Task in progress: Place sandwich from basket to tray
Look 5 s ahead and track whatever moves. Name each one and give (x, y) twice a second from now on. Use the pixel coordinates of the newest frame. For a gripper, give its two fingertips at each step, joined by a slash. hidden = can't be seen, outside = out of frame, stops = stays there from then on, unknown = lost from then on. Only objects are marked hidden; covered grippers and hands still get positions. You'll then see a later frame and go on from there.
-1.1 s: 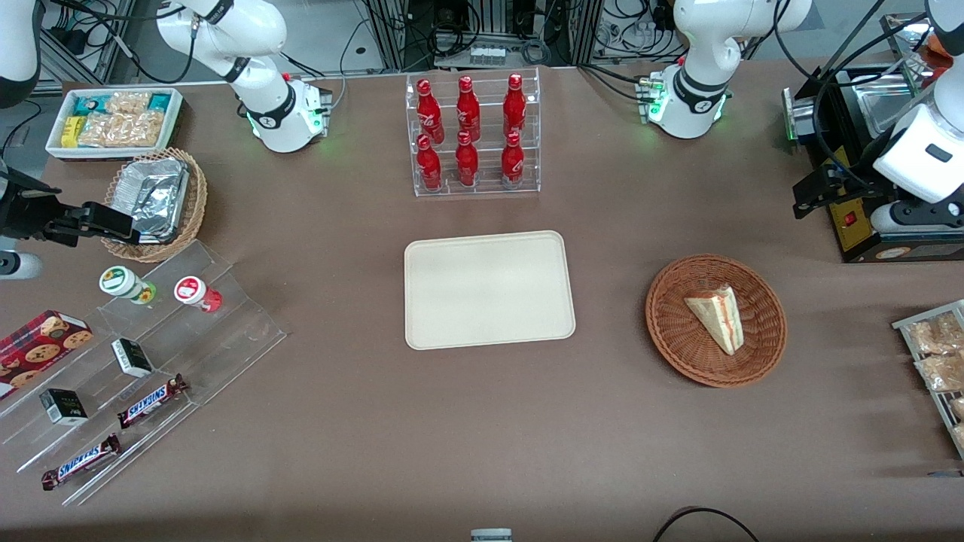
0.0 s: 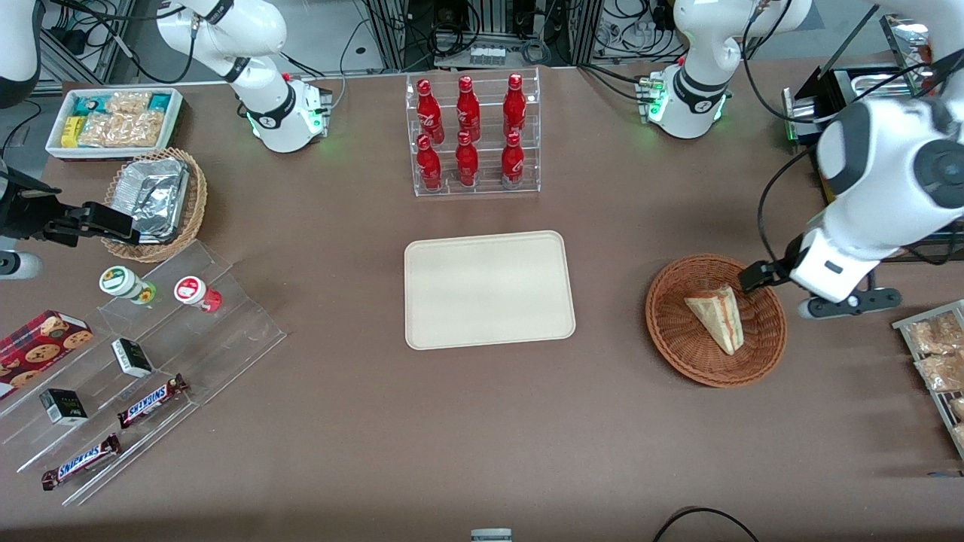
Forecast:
wrapped triangular sandwich: (718, 318) (718, 318) (718, 318) (718, 318) (712, 316) (707, 314) (660, 307) (572, 300) (509, 300) (490, 295) (488, 292)
gripper: (747, 289)/(796, 282) (718, 308)/(754, 289) (708, 314)/(742, 295) (700, 314)/(734, 296) (707, 311)/(725, 301) (714, 306)/(724, 301) (658, 282)/(666, 280) (554, 272)/(562, 270) (498, 281)/(505, 280) (487, 279)/(494, 278) (481, 276)/(493, 275)

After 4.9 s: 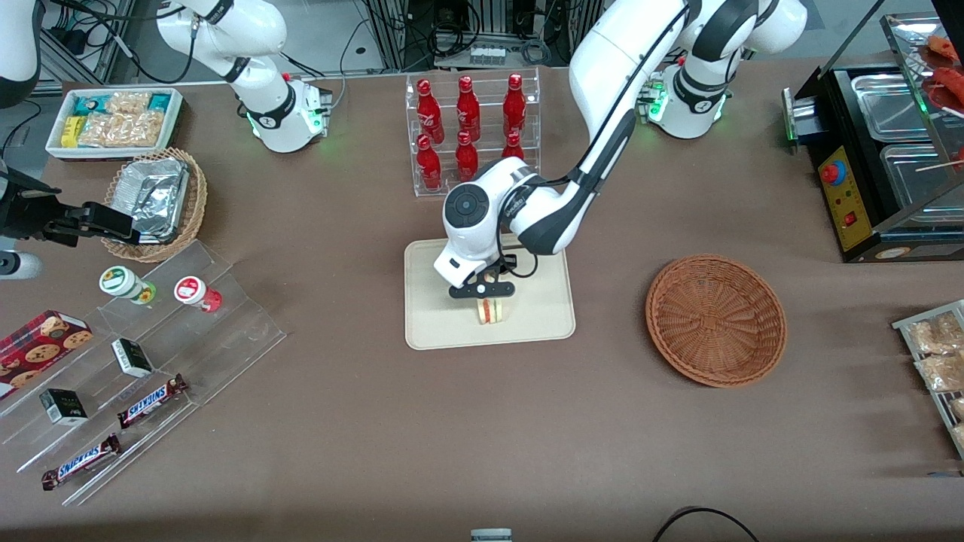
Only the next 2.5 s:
gripper: (484, 276)/(492, 276) (470, 276)/(506, 273) (515, 272)/(563, 262) (603, 253)/(658, 241) (709, 219)/(767, 215) (781, 223)/(841, 221)

